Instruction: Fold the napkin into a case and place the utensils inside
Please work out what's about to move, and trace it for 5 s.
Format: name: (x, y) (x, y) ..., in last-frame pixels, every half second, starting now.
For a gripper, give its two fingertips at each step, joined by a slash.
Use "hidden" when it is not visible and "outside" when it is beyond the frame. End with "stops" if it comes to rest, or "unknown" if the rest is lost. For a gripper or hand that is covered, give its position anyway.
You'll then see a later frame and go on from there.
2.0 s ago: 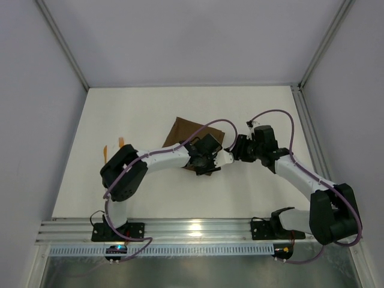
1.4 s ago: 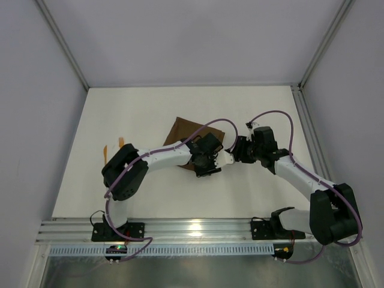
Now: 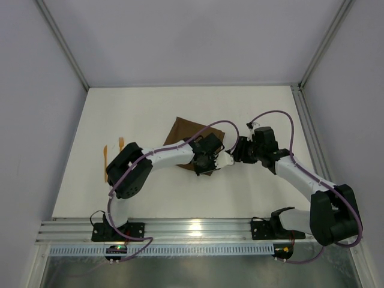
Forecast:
robot's left gripper: (203, 171)/(204, 174) (203, 173)/(203, 174) (204, 171)/(204, 171) (197, 151)/(197, 151) (185, 121)/(185, 121) (180, 122)/(180, 122) (179, 118)/(179, 118) (174, 121)/(181, 126) (166, 132)/(170, 134) (159, 156)/(161, 157) (157, 150)/(163, 155)
robot's right gripper: (230, 157)/(237, 158) (229, 158)/(237, 158) (229, 158)/(236, 159) (222, 161)/(228, 162) (209, 153)/(211, 153) (208, 153)/(210, 153) (208, 153)/(210, 153) (204, 120)/(207, 121) (207, 131)/(209, 131) (208, 131)/(210, 132) (209, 126)/(214, 127)

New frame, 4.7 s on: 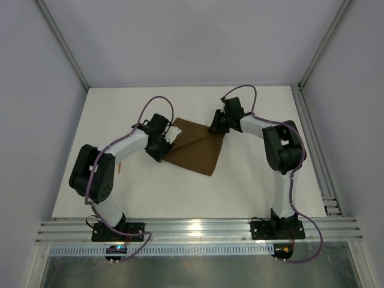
brown cloth napkin: (193, 146) (193, 146) (193, 146) (194, 148) (194, 148) (194, 148) (194, 148) (194, 148) (193, 149) (188, 158) (179, 168)
robot's left gripper: (157, 157)/(161, 161) (158, 151)/(162, 154) (160, 157)/(160, 157) (161, 161)/(161, 161) (159, 151)/(161, 154) (161, 155)/(162, 156) (169, 170)/(170, 171) (161, 161)/(165, 165) (152, 161)/(157, 164) (153, 162)/(158, 165) (146, 150)/(151, 152)
robot's right gripper: (209, 131)/(211, 132) (211, 121)/(218, 121) (215, 132)/(218, 132) (218, 135)/(220, 135) (222, 125)/(230, 123) (211, 167)/(214, 166) (221, 166)/(223, 166) (223, 130)/(232, 130) (216, 131)/(222, 130) (221, 152)/(222, 152) (207, 182)/(214, 181)

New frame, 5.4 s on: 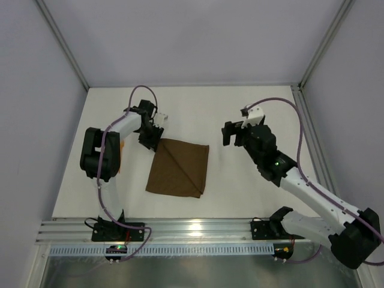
robot's left gripper: (151, 149)/(156, 151) (154, 151)/(155, 151) (167, 140)/(167, 140) (157, 134)/(163, 137) (179, 183)/(178, 197) (179, 197)/(175, 212) (179, 199)/(176, 214) (173, 194)/(173, 194) (173, 179)/(173, 179) (171, 177)/(171, 177) (169, 177)/(169, 177)
robot's right gripper: (223, 129)/(244, 125) (211, 145)/(225, 142) (205, 149)/(215, 147) (212, 161)/(215, 160) (210, 178)/(210, 178) (213, 175)/(213, 175) (215, 174)/(215, 175) (212, 174)/(216, 175) (212, 165)/(222, 154) (207, 191)/(207, 174) (209, 180)/(208, 176)

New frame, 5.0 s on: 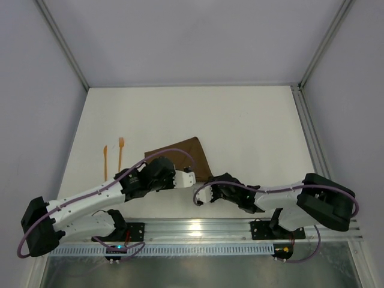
brown cloth napkin: (179, 163) (181, 162) (181, 173) (183, 186) (180, 202) (180, 194) (184, 176) (188, 169) stops
robot's left gripper: (169, 176)/(169, 176) (167, 169)/(167, 169) (157, 154)/(157, 155) (155, 163)/(155, 164) (155, 174)/(155, 174) (163, 163)/(163, 164) (178, 145)/(178, 146) (180, 139)/(183, 143) (172, 127)/(178, 132) (174, 145)/(179, 149) (175, 141)/(180, 145)
robot's right gripper: (209, 180)/(209, 177) (207, 173)/(207, 173) (207, 164)/(207, 164) (205, 184)/(205, 184) (204, 201)/(204, 201) (209, 186)/(209, 186) (215, 161)/(215, 161) (217, 155)/(221, 153) (224, 142)/(229, 139) (212, 176)/(212, 176) (212, 176)/(212, 176)

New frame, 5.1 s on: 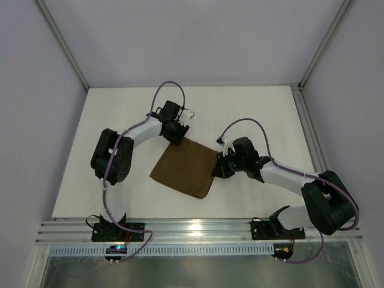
brown cloth napkin: (187, 167) (187, 167) (188, 166) (188, 167) (187, 174) (184, 182) (183, 187) (183, 187) (184, 188) (187, 188) (188, 184)
robot's left gripper: (175, 140)/(180, 144) (170, 139)/(176, 144) (155, 153)/(165, 160) (149, 168)/(159, 175) (146, 163)/(156, 170) (143, 163)/(153, 170) (145, 163)/(155, 171) (144, 166)/(155, 172) (153, 169)/(156, 170) (159, 169)/(159, 169) (154, 157)/(164, 166)
robot's right gripper: (212, 174)/(212, 174) (206, 186)/(206, 186) (203, 167)/(210, 161) (204, 142)/(211, 138) (215, 161)/(215, 161) (212, 192)/(212, 191) (203, 153)/(212, 151) (196, 154)/(203, 152) (199, 159)/(201, 158) (202, 158)/(202, 158) (204, 154)/(204, 154)

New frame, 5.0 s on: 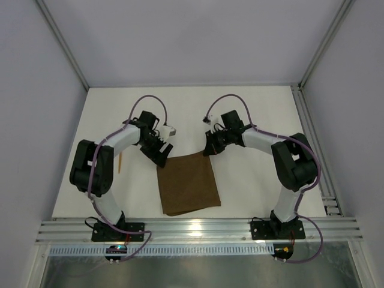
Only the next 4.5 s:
brown cloth napkin: (188, 184) (189, 183) (189, 182) (189, 173) (188, 172) (187, 174) stops
robot's left gripper: (154, 158)/(164, 166) (158, 158)/(166, 166) (162, 164)/(165, 168) (165, 162)/(165, 162) (166, 144)/(167, 144) (162, 163)/(162, 163) (162, 166)/(162, 166) (162, 164)/(163, 166) (161, 162)/(164, 173) (153, 163)/(160, 173)
robot's right gripper: (204, 154)/(204, 154) (204, 153)/(204, 153) (204, 152)/(204, 152) (206, 149)/(206, 149) (211, 142)/(211, 142) (207, 164)/(207, 164) (206, 168)/(213, 160) (201, 161)/(204, 159) (202, 168)/(203, 167) (204, 164)/(213, 158)

